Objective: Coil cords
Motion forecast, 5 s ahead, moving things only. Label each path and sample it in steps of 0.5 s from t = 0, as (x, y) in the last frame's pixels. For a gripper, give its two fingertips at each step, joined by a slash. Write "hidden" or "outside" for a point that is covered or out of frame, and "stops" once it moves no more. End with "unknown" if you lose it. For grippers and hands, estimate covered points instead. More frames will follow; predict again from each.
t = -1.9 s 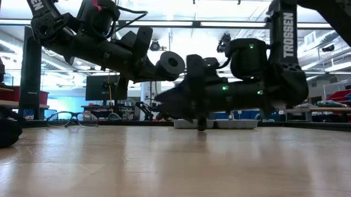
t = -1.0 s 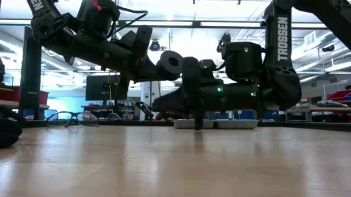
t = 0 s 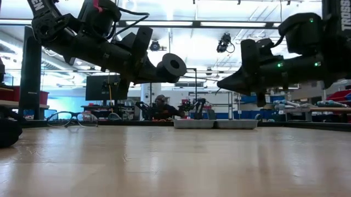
black spool: (172, 67) (172, 72) (170, 75) (168, 74) (169, 67) (169, 63) (169, 61) (171, 61) (172, 55) (171, 58) (171, 61)
thin black cord: (179, 74) (176, 77) (171, 76) (167, 74) (167, 68) (167, 65) (167, 63) (171, 65) (172, 60) (168, 64) (167, 67)
robot's left gripper: (167, 79)/(167, 79) (165, 88)/(165, 88) (163, 92)/(163, 92) (164, 85)/(164, 85) (166, 78)/(166, 78) (168, 74)/(168, 74) (168, 73)/(168, 73) (168, 73)/(168, 73) (169, 68)/(169, 68) (168, 70)/(168, 70) (167, 74)/(167, 74)
robot's right gripper: (218, 86)/(218, 86) (210, 83)/(210, 83) (177, 64)/(177, 64) (162, 60)/(162, 60) (158, 54)/(158, 55) (156, 53)/(158, 55) (159, 58)/(160, 60) (183, 81)/(183, 81) (182, 73)/(184, 77) (148, 76)/(148, 89) (153, 78)/(153, 91)

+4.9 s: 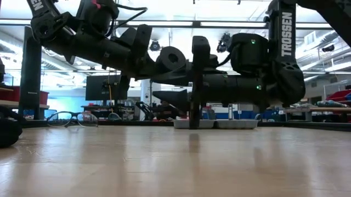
black spool: (171, 61) (171, 61) (171, 60) (171, 59) (171, 59) (171, 59) (172, 55) (171, 58) (171, 62) (171, 66) (165, 76)
thin black cord: (167, 67) (167, 67) (166, 67) (165, 68) (165, 68) (166, 67) (167, 65) (167, 67) (170, 69) (173, 71) (166, 75)
robot's left gripper: (168, 74)/(168, 74) (167, 74)/(167, 74) (167, 74)/(167, 74) (168, 72)/(168, 72) (168, 72)/(168, 72) (168, 71)/(168, 71) (169, 68)/(169, 68) (168, 71)/(168, 71) (168, 72)/(168, 72) (166, 78)/(166, 78) (161, 88)/(161, 88)
robot's right gripper: (153, 79)/(154, 92) (151, 76)/(152, 89) (145, 69)/(146, 80) (144, 82)/(145, 90) (150, 92)/(151, 98) (152, 97)/(154, 103) (153, 102)/(156, 107) (153, 97)/(154, 99) (184, 102)/(184, 102) (208, 81)/(208, 81) (172, 53)/(172, 53)

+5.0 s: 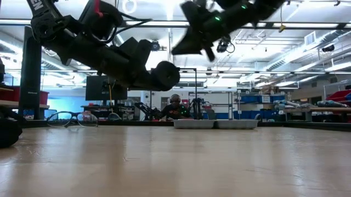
black spool: (165, 76) (159, 74) (165, 70) (171, 66) (172, 67) (172, 69) (177, 90) (183, 102) stops
thin black cord: (166, 75) (158, 75) (163, 71) (169, 67) (171, 68) (171, 70) (175, 91) (182, 102) stops
robot's left gripper: (161, 88)/(161, 88) (161, 88)/(161, 88) (165, 84)/(165, 84) (169, 77)/(169, 77) (169, 78)/(169, 78) (168, 80)/(168, 80) (167, 99)/(167, 99) (176, 112)/(176, 112) stops
robot's right gripper: (172, 53)/(172, 53) (143, 60)/(143, 60) (146, 57)/(147, 59) (156, 51)/(158, 53) (158, 53)/(159, 54) (159, 54)/(160, 55) (164, 73)/(165, 74) (173, 88)/(175, 89) (172, 86)/(174, 87) (171, 84)/(173, 85) (170, 83)/(172, 84)

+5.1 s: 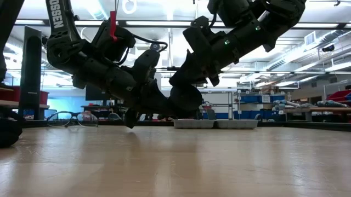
black spool: (185, 100) (185, 99) (185, 98) (185, 98) (186, 98) (186, 97) (186, 96) (186, 94) stops
thin black cord: (184, 101) (183, 99) (183, 98) (184, 98) (185, 99) (186, 99) (186, 99) (186, 97) (186, 95) stops
robot's right gripper: (170, 82)/(172, 84) (169, 79)/(170, 81) (171, 75)/(174, 78) (197, 73)/(200, 77) (209, 81)/(211, 88) (202, 84)/(204, 91) (199, 91)/(201, 98) (199, 88)/(200, 95) (196, 85)/(198, 93) (195, 85)/(196, 91) (195, 87)/(196, 88)

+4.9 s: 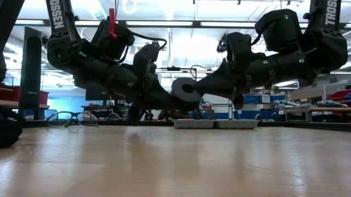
black spool: (186, 93) (186, 93) (186, 93) (188, 93) (192, 93) (195, 93) (215, 111) (211, 127) stops
thin black cord: (187, 93) (188, 93) (187, 93) (189, 93) (193, 93) (196, 93) (215, 110) (216, 127) stops
robot's left gripper: (179, 105)/(179, 105) (180, 104)/(180, 104) (178, 108)/(181, 102) (179, 107)/(181, 100) (179, 107)/(181, 99) (178, 90)/(178, 80) (168, 100)/(169, 92) (168, 102)/(169, 95) (168, 86)/(169, 83) (152, 70)/(153, 69) (148, 62)/(148, 61)
robot's right gripper: (195, 86)/(196, 89) (196, 87)/(196, 88) (195, 87)/(195, 87) (196, 84)/(196, 84) (196, 84)/(196, 84) (203, 84)/(203, 84) (219, 100)/(220, 101) (219, 102)/(222, 108) (237, 88)/(239, 93) (247, 91)/(247, 94) (259, 88)/(259, 89)

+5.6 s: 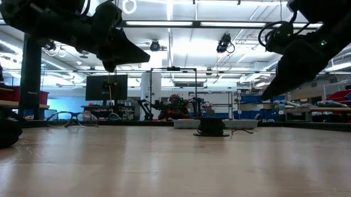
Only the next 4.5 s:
robot's left gripper: (149, 59)/(149, 57) (149, 58)/(150, 56) (153, 45)/(153, 43) (154, 35)/(154, 33) (157, 39)/(155, 27) (157, 55)/(160, 41) (157, 55)/(159, 44) (158, 54)/(158, 41) (159, 43)/(160, 27) (158, 46)/(161, 27)

